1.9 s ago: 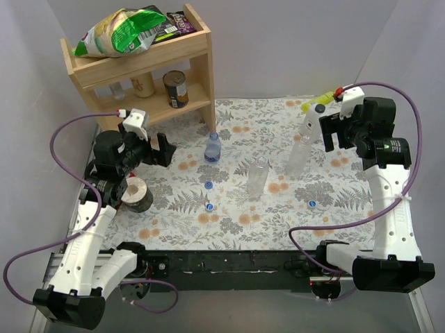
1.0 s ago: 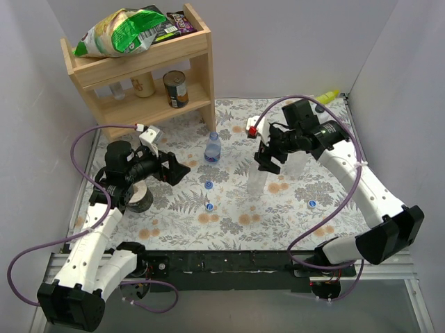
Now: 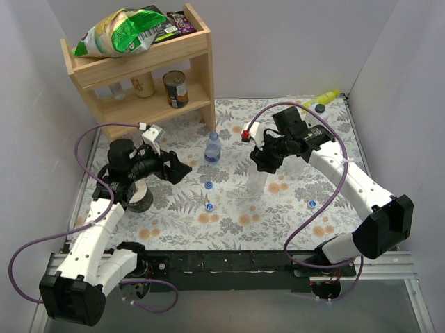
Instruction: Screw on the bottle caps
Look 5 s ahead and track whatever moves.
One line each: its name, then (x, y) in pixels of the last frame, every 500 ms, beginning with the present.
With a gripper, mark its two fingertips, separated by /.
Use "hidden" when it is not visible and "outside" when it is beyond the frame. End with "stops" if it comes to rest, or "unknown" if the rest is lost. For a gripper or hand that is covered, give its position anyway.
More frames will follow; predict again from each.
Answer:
clear plastic bottle: (258, 176) (256, 175) (241, 168) (229, 161) (228, 159) (228, 158) (223, 160) (221, 166) stops
robot's left gripper: (174, 156)/(192, 167) (180, 159)/(196, 170) (200, 158)/(208, 175) (220, 163)/(224, 181) (226, 163)/(231, 180) (233, 169)/(236, 182) (226, 175)/(229, 185) (224, 178)/(227, 188) stops
robot's right gripper: (258, 170)/(261, 158) (257, 167)/(259, 159) (244, 154)/(245, 145) (233, 145)/(235, 137) (230, 146)/(231, 138) (229, 147)/(231, 139) (278, 169)/(286, 149) (320, 208)/(329, 198) (314, 212)/(321, 197) (310, 210)/(315, 199) (308, 206)/(311, 200)

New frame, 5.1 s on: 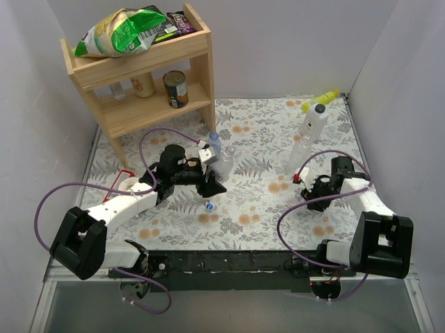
clear plastic bottle: (222, 164) (220, 189) (219, 189) (218, 190) (218, 191) (218, 191) (219, 191) (218, 190) (216, 188) (213, 187) (212, 186)
blue and white bottle cap: hidden (271, 169) (256, 173) (241, 178) (232, 181) (232, 182) (232, 183) (231, 182) hidden hidden hidden
robot's left gripper: (223, 180)/(227, 189) (221, 197)/(222, 209) (223, 201)/(223, 213) (222, 199)/(224, 211) (222, 200)/(224, 212) (222, 198)/(224, 210) (222, 198)/(224, 210) (221, 195)/(224, 208) (216, 191)/(221, 201) (211, 191)/(217, 201) (213, 189)/(219, 199)
robot's right gripper: (308, 207)/(311, 200) (269, 174)/(269, 165) (235, 182)/(232, 173) (236, 189)/(233, 180) (233, 186)/(230, 177) (234, 189)/(230, 180) (233, 189)/(230, 180) (232, 190)/(229, 181) (226, 182)/(225, 174) (223, 181)/(224, 173) (224, 190)/(225, 175)

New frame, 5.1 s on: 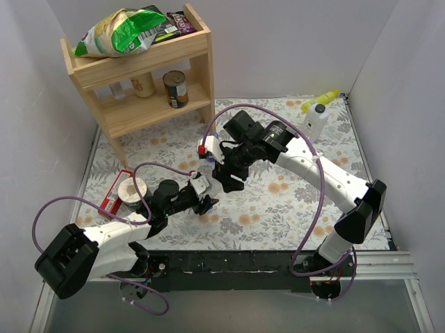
clear plastic bottle: (212, 187) (216, 192) (220, 194) (220, 194) (220, 192) stops
robot's left gripper: (213, 189)/(219, 199) (217, 200)/(221, 211) (220, 202)/(223, 213) (222, 202)/(225, 213) (223, 200)/(227, 211) (223, 199)/(227, 209) (223, 195)/(227, 206) (222, 201)/(226, 212) (223, 200)/(226, 211) (223, 200)/(227, 210) (223, 196)/(227, 206)
robot's right gripper: (225, 191)/(226, 175) (243, 179)/(244, 157) (239, 197)/(228, 173) (235, 197)/(226, 173) (234, 197)/(227, 172) (236, 195)/(229, 170) (245, 193)/(242, 170) (236, 194)/(227, 166) (236, 200)/(226, 175) (237, 197)/(229, 171) (251, 206)/(244, 182)

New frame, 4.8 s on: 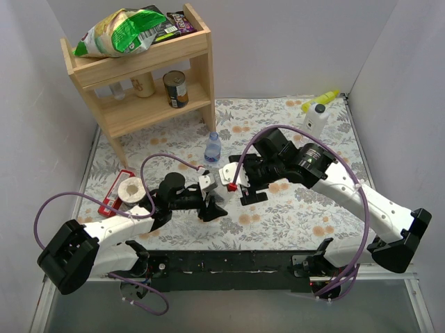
clear plastic bottle: (220, 191) (221, 187) (222, 191) (221, 193) (220, 192) (218, 191) (216, 184) (214, 180) (216, 182) (219, 186) (222, 190)
robot's left gripper: (224, 201)/(228, 211) (222, 198)/(226, 208) (222, 200)/(225, 211) (223, 200)/(225, 212) (223, 201)/(225, 212) (220, 194)/(223, 206) (216, 188)/(221, 199) (205, 181)/(213, 191) (209, 181)/(216, 190) (224, 197)/(227, 209) (227, 199)/(230, 209)
robot's right gripper: (243, 199)/(235, 173) (252, 193)/(248, 170) (242, 191)/(234, 168) (239, 190)/(233, 175) (237, 188)/(232, 178) (234, 188)/(231, 180) (229, 182)/(228, 174) (224, 172)/(225, 166) (225, 177)/(228, 158) (237, 184)/(232, 156) (238, 201)/(227, 174)

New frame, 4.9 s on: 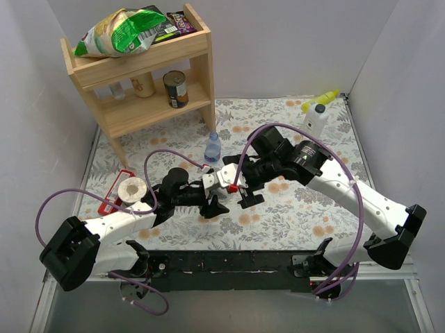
clear plastic bottle: (222, 190) (223, 190) (224, 188) (225, 188) (224, 187) (224, 188) (223, 191) (223, 194) (222, 196) (222, 176) (222, 179)
blue and white bottle cap: hidden hidden hidden (236, 177) hidden hidden hidden hidden hidden hidden (236, 167)
robot's left gripper: (227, 198)/(230, 209) (228, 200)/(231, 210) (227, 194)/(231, 203) (226, 199)/(229, 210) (228, 197)/(231, 208) (229, 198)/(232, 208) (223, 200)/(224, 213) (222, 201)/(223, 213) (223, 200)/(224, 212) (213, 180)/(220, 190) (222, 184)/(227, 196)
robot's right gripper: (237, 202)/(226, 175) (240, 198)/(232, 170) (256, 210)/(248, 185) (239, 186)/(232, 157) (242, 197)/(231, 170) (245, 196)/(238, 169) (252, 185)/(247, 161) (246, 204)/(236, 186) (240, 195)/(236, 187) (231, 165)/(233, 159) (242, 179)/(239, 162)

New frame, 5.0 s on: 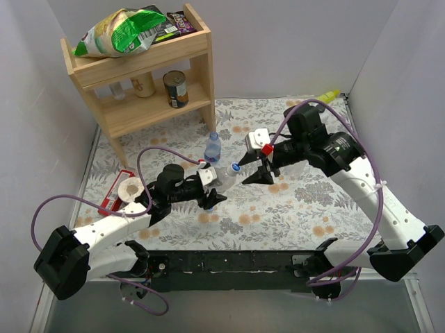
clear plastic bottle: (222, 179) (223, 180) (223, 175) (224, 170) (225, 166) (227, 161) (241, 148) (254, 147) (255, 145) stops
blue and white bottle cap: (236, 167) (236, 168) hidden hidden hidden hidden (250, 128) (257, 130) (258, 128) hidden hidden
robot's left gripper: (223, 185)/(227, 197) (225, 189)/(228, 201) (224, 189)/(228, 200) (219, 178)/(227, 186) (223, 181)/(229, 190) (225, 181)/(231, 190) (208, 177)/(224, 194) (203, 180)/(219, 197) (203, 181)/(219, 198) (203, 183)/(219, 200) (205, 185)/(219, 202)
robot's right gripper: (241, 181)/(238, 164) (233, 177)/(231, 163) (231, 174)/(230, 165) (228, 153)/(232, 144) (230, 159)/(233, 144) (227, 157)/(227, 152) (246, 135)/(249, 128) (256, 137)/(259, 132) (257, 134)/(260, 129) (258, 134)/(264, 126) (255, 137)/(266, 123)

